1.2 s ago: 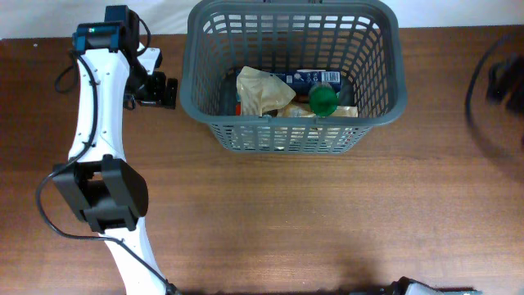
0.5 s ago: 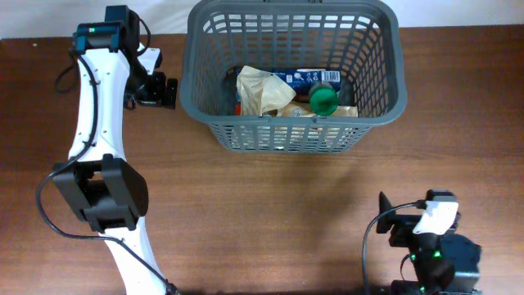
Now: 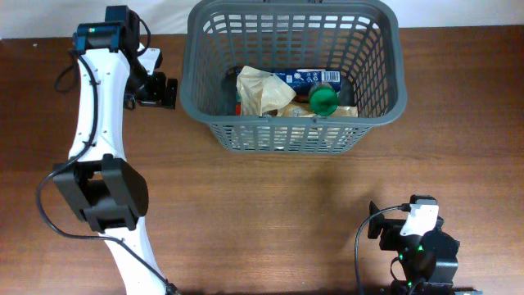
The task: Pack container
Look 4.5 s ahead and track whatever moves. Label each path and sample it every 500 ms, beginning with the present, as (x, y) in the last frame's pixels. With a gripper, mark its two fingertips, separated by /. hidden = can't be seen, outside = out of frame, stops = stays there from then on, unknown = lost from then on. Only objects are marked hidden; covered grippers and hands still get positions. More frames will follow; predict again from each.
robot's left gripper: (133, 105)/(174, 107) (133, 105)/(174, 107) (120, 81)/(171, 88) outside/(98, 92) (30, 114)/(109, 110) (111, 174)/(164, 172) (127, 184)/(174, 183) stops

